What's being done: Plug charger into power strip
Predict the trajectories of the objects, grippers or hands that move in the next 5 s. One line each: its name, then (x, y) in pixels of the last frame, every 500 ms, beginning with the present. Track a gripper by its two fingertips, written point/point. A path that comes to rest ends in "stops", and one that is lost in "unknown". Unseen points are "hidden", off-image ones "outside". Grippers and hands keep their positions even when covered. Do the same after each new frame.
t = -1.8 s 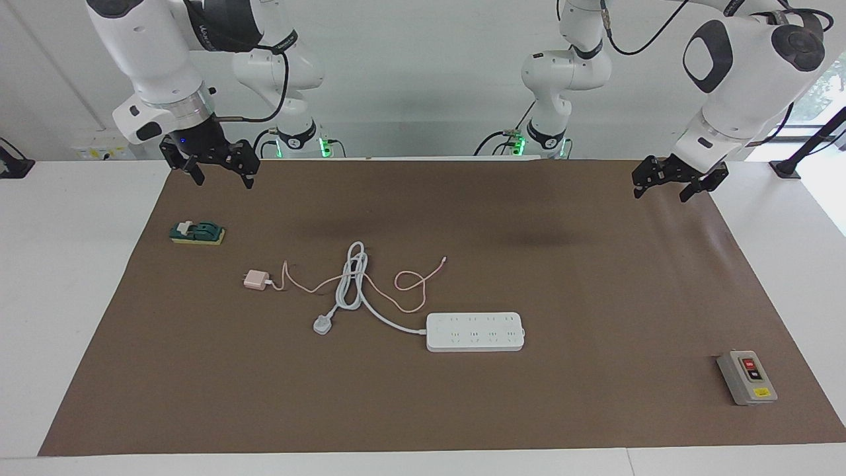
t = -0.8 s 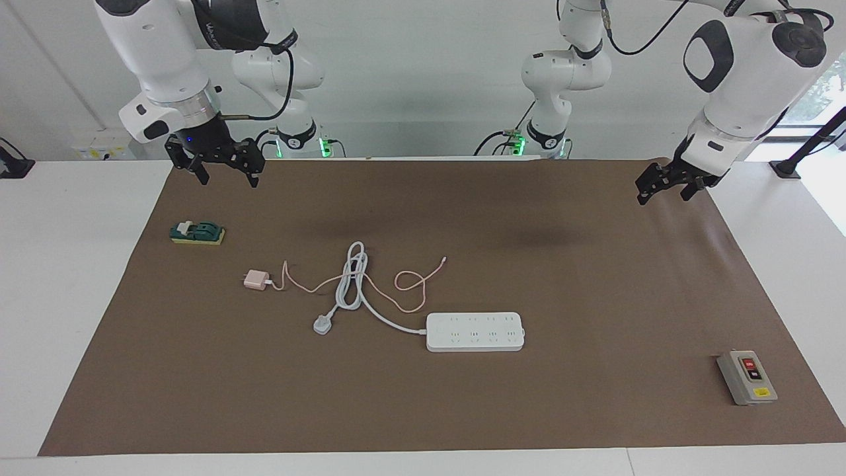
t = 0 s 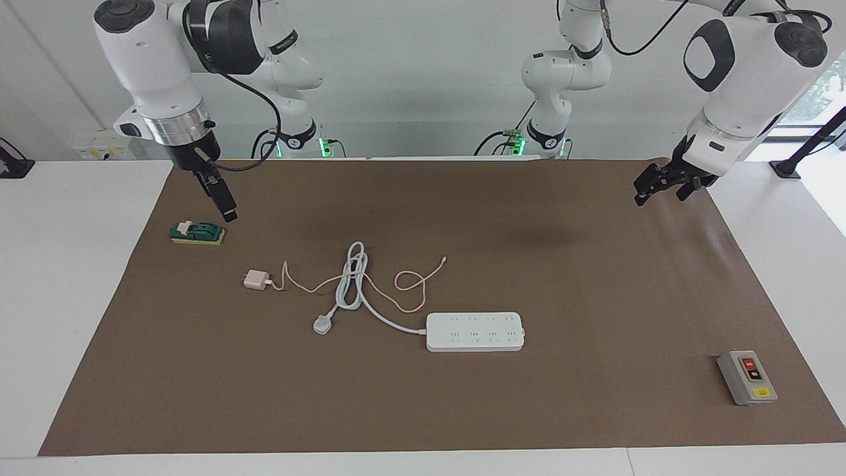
robot's right gripper: (212, 192)/(232, 218) (227, 211)/(229, 243) (228, 238)/(224, 272) (239, 248)/(230, 283) (241, 268)/(233, 302) (253, 269)/(246, 303) (254, 265)/(246, 298) (258, 261)/(251, 293) (257, 263)/(249, 295) (257, 265)/(249, 296) (257, 271)/(249, 296)

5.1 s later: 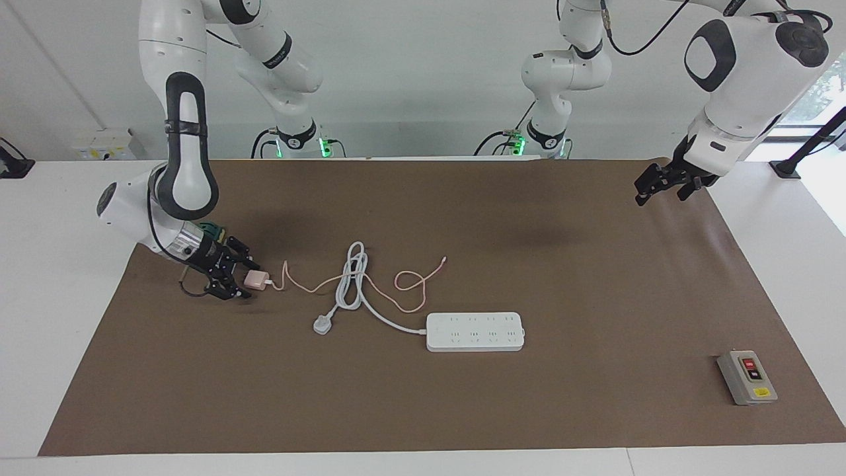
pink charger with cable: (256, 279) (258, 281) (255, 284) (286, 284) (315, 284) (378, 265) (422, 252) (453, 242) (466, 241) (474, 247) (479, 249)
robot's left gripper: (641, 202)/(680, 197) (641, 202)/(680, 197) (651, 203)/(688, 197) (639, 209)/(672, 213) (599, 207)/(620, 218) (575, 223)/(574, 232) (546, 241)/(535, 253) (527, 247)/(515, 263) (520, 244)/(508, 260) (500, 237)/(489, 255) (496, 246)/(486, 265)
robot's right gripper: (258, 272)/(251, 295) (257, 276)/(252, 292) (256, 278)/(251, 294) (261, 287)/(255, 303) (320, 277)/(317, 295) (377, 258)/(376, 277) (415, 248)/(413, 266) (450, 233)/(448, 251) (468, 232)/(468, 249) (469, 241)/(469, 258) (475, 243)/(475, 260)

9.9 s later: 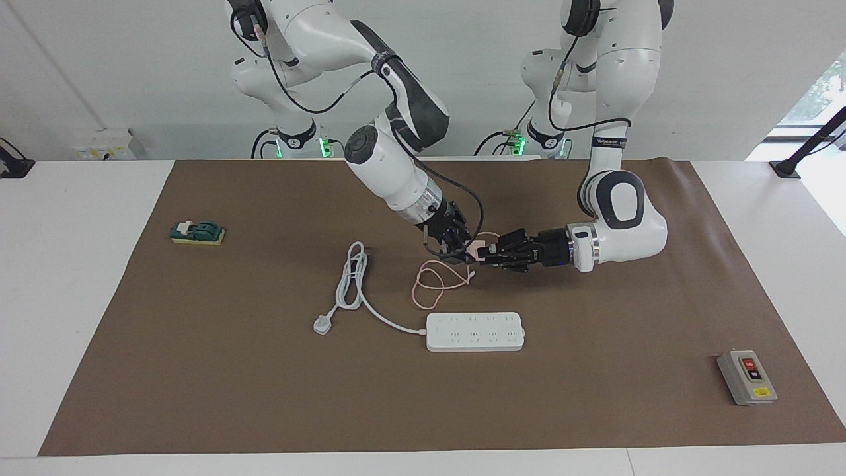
pink charger with cable: (477, 251) (475, 248) (483, 248) (510, 248) (520, 245) (506, 259) (509, 276) (510, 292) (513, 302) stops
robot's left gripper: (479, 254)/(481, 262) (478, 250)/(480, 258) (489, 252)/(490, 259) (517, 250)/(522, 257) (517, 243)/(527, 253) (497, 252)/(506, 263) (507, 267)/(513, 279) (502, 286)/(507, 297) (506, 296)/(512, 307) stops
robot's right gripper: (471, 244)/(471, 261) (466, 237)/(465, 269) (454, 240)/(453, 273) (406, 243)/(411, 275) (349, 241)/(366, 267) (280, 252)/(307, 269) (213, 242)/(249, 252) (184, 225)/(225, 232) (183, 213)/(224, 218) (176, 196)/(220, 200) (175, 195)/(219, 200)

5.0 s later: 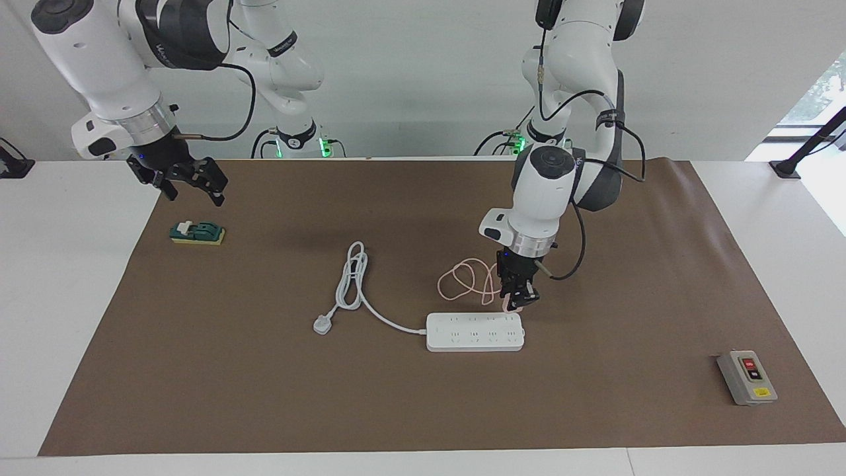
pink charger with cable: (512, 303) (513, 309) (514, 313) (514, 313) (514, 313) (513, 313) (513, 313) (515, 316) (519, 318) (518, 317) (512, 309)

